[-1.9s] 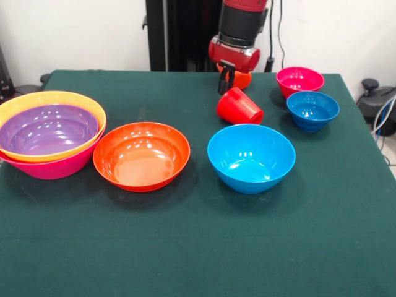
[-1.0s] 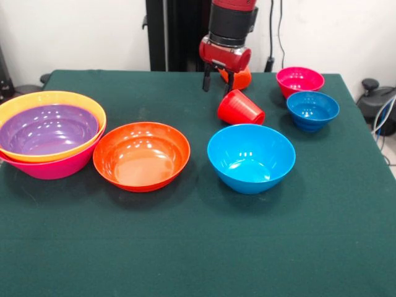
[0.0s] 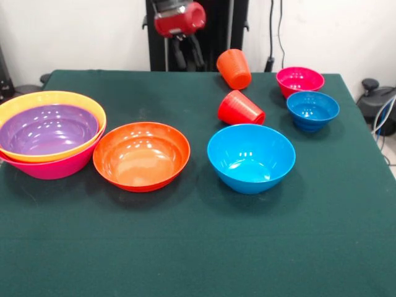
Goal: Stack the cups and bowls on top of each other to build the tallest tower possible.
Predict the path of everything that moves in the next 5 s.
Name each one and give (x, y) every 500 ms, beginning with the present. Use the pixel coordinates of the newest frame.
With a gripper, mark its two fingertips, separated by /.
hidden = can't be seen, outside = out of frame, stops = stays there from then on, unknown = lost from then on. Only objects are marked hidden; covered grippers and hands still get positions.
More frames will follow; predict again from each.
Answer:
gripper: (199, 65)/(186, 66) (201, 45)/(189, 51) (233, 31)/(223, 41) (247, 29)/(238, 42) (240, 40)/(230, 52) (238, 53)/(226, 65) (239, 63)/(226, 76) (233, 69)/(220, 82) (226, 75)/(212, 88) (221, 82)/(207, 94) (219, 85)/(204, 99)

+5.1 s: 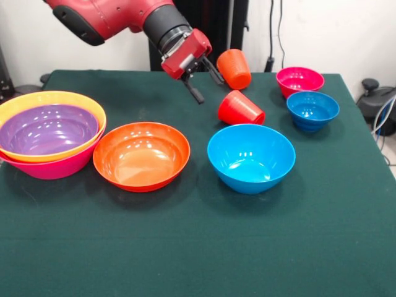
gripper: (222, 85)/(208, 98) (239, 80)/(224, 95) (253, 77)/(239, 93) (258, 84)/(244, 101) (256, 90)/(242, 106) (244, 91)/(229, 106) (233, 90)/(220, 104) (228, 89)/(215, 101) (237, 83)/(226, 96) (255, 79)/(245, 93) (263, 79)/(253, 94)

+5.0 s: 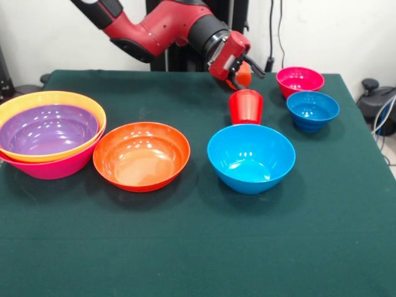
red plastic cup: (246, 110) (242, 113) (228, 117) (212, 120) (206, 121) (195, 119) (172, 109) (170, 87) (168, 65) (156, 53) (146, 54)
gripper: (263, 78)/(252, 93) (259, 87)/(248, 102) (234, 104)/(223, 117) (217, 113)/(211, 119) (220, 114)/(220, 114) (212, 114)/(212, 114) (187, 107)/(187, 107) (181, 86)/(181, 86) (184, 62)/(184, 62) (168, 54)/(168, 54) (159, 56)/(159, 56)

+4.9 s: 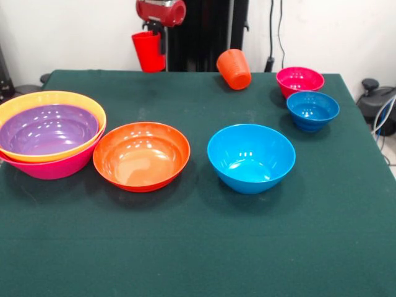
red plastic cup: (149, 51) (135, 64) (119, 86) (110, 87) (77, 83) (28, 52) (4, 30) (6, 36) (19, 57) (36, 82) (36, 91)
gripper: (161, 54)/(161, 54) (146, 68)/(146, 68) (134, 95)/(134, 95) (130, 92)/(130, 92) (97, 86)/(97, 86) (49, 59)/(49, 59) (14, 29)/(14, 29) (19, 35)/(19, 35) (40, 64)/(40, 64) (62, 87)/(62, 87) (60, 93)/(60, 93)

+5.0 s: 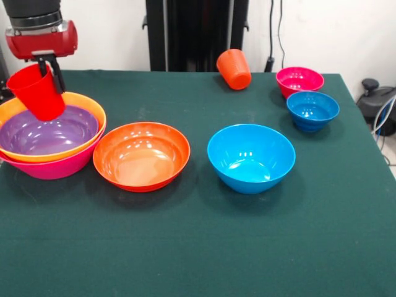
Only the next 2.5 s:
red plastic cup: (37, 92) (24, 88) (11, 85) (6, 84) (7, 90) (16, 103)
gripper: (59, 94)/(59, 94) (50, 89)/(50, 89) (31, 85)/(31, 85) (27, 84)/(27, 84) (30, 92)/(30, 92) (41, 107)/(41, 107)

